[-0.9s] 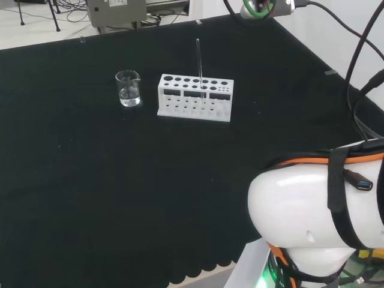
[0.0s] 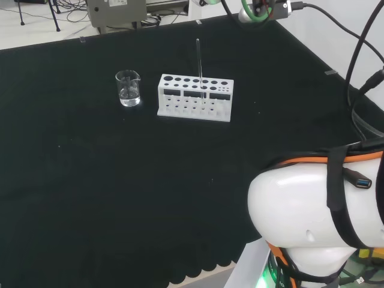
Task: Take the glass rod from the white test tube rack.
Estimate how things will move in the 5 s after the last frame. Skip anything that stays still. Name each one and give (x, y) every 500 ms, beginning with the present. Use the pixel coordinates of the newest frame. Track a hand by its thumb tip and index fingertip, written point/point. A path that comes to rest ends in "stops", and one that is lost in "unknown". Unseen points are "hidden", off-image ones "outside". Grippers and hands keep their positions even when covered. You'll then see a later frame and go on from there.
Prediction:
white five-fingered robot hand: (242, 16)/(208, 1) (242, 16)/(207, 2) (237, 14)/(202, 3) (232, 17)/(199, 6) (232, 23)/(200, 12) (232, 30)/(202, 19) (233, 35)/(203, 25) (230, 44)/(201, 35) (229, 49)/(200, 41) (228, 55)/(200, 48) (226, 58)/(199, 52)

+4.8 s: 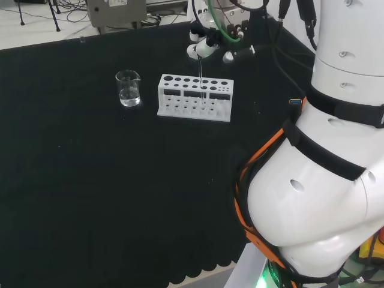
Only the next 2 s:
clear glass rod: (200, 74) (201, 73) (202, 65) (202, 41) (201, 26)
white five-fingered robot hand: (227, 58)/(199, 52) (225, 59)/(199, 52) (223, 56)/(200, 46) (222, 43)/(201, 29) (220, 32)/(202, 16)

